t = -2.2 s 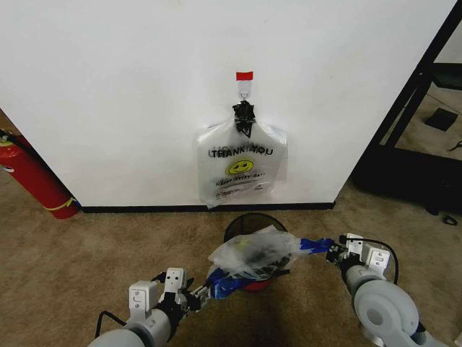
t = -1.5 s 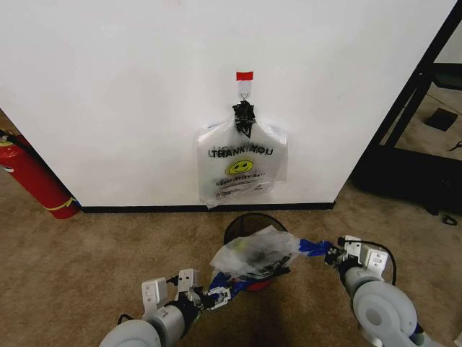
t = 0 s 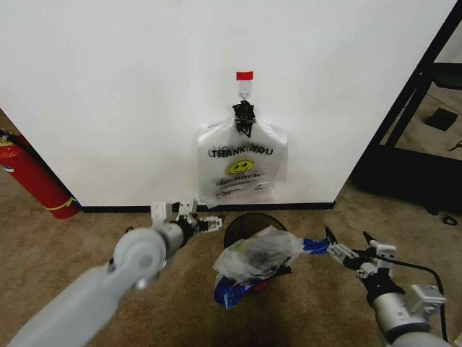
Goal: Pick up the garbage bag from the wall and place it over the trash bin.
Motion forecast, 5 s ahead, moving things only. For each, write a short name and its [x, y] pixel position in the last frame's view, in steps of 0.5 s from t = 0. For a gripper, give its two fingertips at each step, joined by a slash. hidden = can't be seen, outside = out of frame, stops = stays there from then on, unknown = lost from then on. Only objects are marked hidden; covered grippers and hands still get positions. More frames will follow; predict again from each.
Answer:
translucent plastic bag with blue handles: [257, 260] [257, 260] [257, 259] [255, 253] [238, 240] stops
black mesh trash bin with red base: [256, 250] [256, 250] [256, 250] [249, 246] [227, 235] [225, 237] [227, 241] stops
robot's left gripper: [198, 215]/[224, 215] [216, 223]/[238, 227] [225, 228]/[238, 229] [225, 227]/[226, 227] [196, 221]/[197, 220] [198, 232]/[199, 232] [201, 237]/[202, 236] [199, 242]/[206, 238] [180, 233]/[201, 224] [182, 229]/[209, 222] [185, 223]/[213, 217]
robot's right gripper: [362, 232]/[329, 228] [373, 217]/[339, 213] [370, 223]/[337, 218] [365, 224]/[332, 220] [362, 226]/[329, 221] [353, 236]/[322, 231] [350, 241]/[319, 236] [349, 242]/[318, 237] [326, 233]/[299, 233] [291, 224]/[272, 234] [285, 228]/[273, 234]

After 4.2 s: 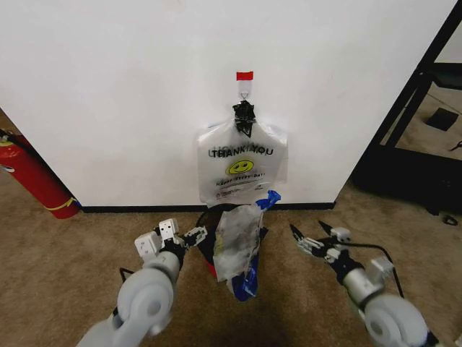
robot's left gripper: [179, 232]/[205, 223] [183, 227]/[210, 221] [188, 221]/[215, 215] [190, 216]/[217, 211] [189, 214]/[216, 209] [188, 215]/[215, 209] [189, 219]/[216, 213] [189, 219]/[216, 213] [217, 219]/[247, 230] [240, 231]/[262, 244] [245, 238]/[253, 243]
robot's right gripper: [312, 220]/[289, 225] [292, 228]/[275, 237] [283, 228]/[268, 235] [276, 227]/[262, 233] [266, 231]/[261, 233] [266, 234]/[266, 234] [279, 245]/[279, 245] [269, 243]/[269, 243] stops

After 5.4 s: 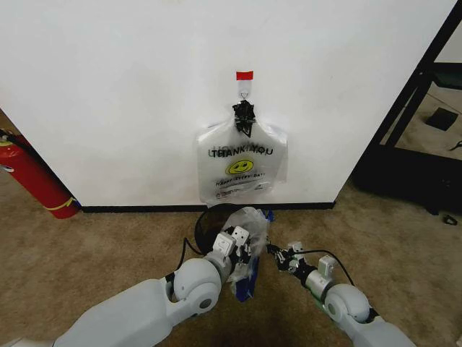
translucent plastic bag with blue handles: [245, 247] [246, 241] [245, 233] [245, 231] [246, 235] [247, 239] stops
robot's left gripper: [249, 239]/[249, 239] [237, 227]/[237, 227] [214, 216]/[214, 216] [207, 217]/[207, 217] [206, 213]/[218, 215] [190, 213]/[218, 218] [195, 215]/[224, 223] [199, 214]/[228, 221] [199, 214]/[228, 222] [200, 212]/[229, 219] [202, 211]/[231, 219]
robot's right gripper: [268, 245]/[268, 245] [268, 246]/[268, 246] [269, 247]/[269, 248] [270, 247]/[270, 247] [280, 247]/[274, 249] [290, 232]/[272, 243] [276, 223]/[253, 226] [273, 230]/[249, 230] [268, 234]/[245, 233] [263, 237]/[249, 235] [258, 234]/[257, 234]

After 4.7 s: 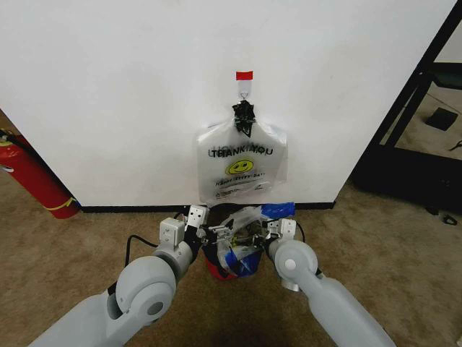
translucent plastic bag with blue handles: [247, 236] [248, 241] [249, 233] [250, 230] [250, 231] [249, 231] [249, 234] [244, 229] [237, 222] [232, 218] [231, 218]
black mesh trash bin with red base: [229, 241] [230, 242] [231, 231] [232, 227] [234, 227] [235, 227] [233, 228] [230, 233] [227, 234] [232, 227] [234, 226]
robot's left gripper: [202, 211]/[231, 219] [202, 213]/[231, 221] [211, 200]/[239, 212] [234, 195]/[259, 206] [242, 197]/[259, 205] [242, 201]/[256, 207] [247, 204]/[248, 205] [229, 190]/[229, 190] [201, 195]/[201, 195] [187, 197]/[187, 197] [183, 212]/[183, 212]
robot's right gripper: [262, 237]/[254, 236] [260, 234]/[260, 234] [261, 216]/[261, 216] [262, 216]/[262, 216] [261, 214]/[261, 214] [260, 215]/[260, 215] [260, 216]/[259, 216] [260, 223]/[259, 223] [259, 221]/[259, 221] [264, 216]/[263, 216] [268, 207]/[268, 207]

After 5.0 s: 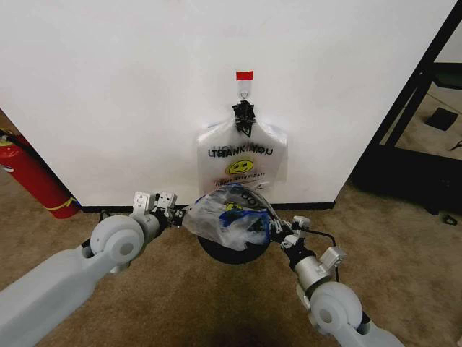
translucent plastic bag with blue handles: [231, 218] [234, 219] [236, 221] [236, 222] [236, 222] [236, 222] [235, 222] [233, 225] [232, 227] [236, 228] [241, 227]
black mesh trash bin with red base: [234, 226] [238, 228] [242, 230] [242, 230] [242, 231] [241, 231] [240, 231] [237, 226] [234, 226] [237, 226] [242, 226]
robot's left gripper: [183, 212]/[183, 212] [180, 204]/[186, 205] [183, 184]/[206, 192] [219, 207]/[244, 230] [234, 220]/[253, 236] [239, 228]/[245, 233] [231, 232]/[232, 232] [224, 265]/[224, 265] [222, 267]/[222, 267] [225, 270]/[225, 271] [217, 269]/[226, 275]

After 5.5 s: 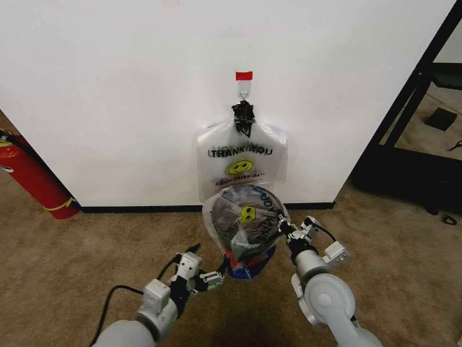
translucent plastic bag with blue handles: [245, 227] [246, 228] [245, 229] [244, 231] [241, 231] [239, 232] [237, 235] [236, 237] [236, 239] stops
black mesh trash bin with red base: [247, 226] [247, 227] [246, 228] [245, 229] [243, 229] [240, 230] [239, 232] [239, 234] stops
robot's left gripper: [199, 246]/[225, 259] [216, 226]/[232, 233] [234, 219]/[235, 220] [235, 217]/[235, 217] [242, 224]/[242, 224] [246, 226]/[246, 226] [250, 233]/[250, 233] stops
robot's right gripper: [280, 211]/[280, 211] [277, 211]/[277, 211] [276, 212]/[276, 212] [274, 212]/[274, 212] [272, 213]/[272, 213] [271, 215]/[271, 215] [269, 217]/[268, 216] stops

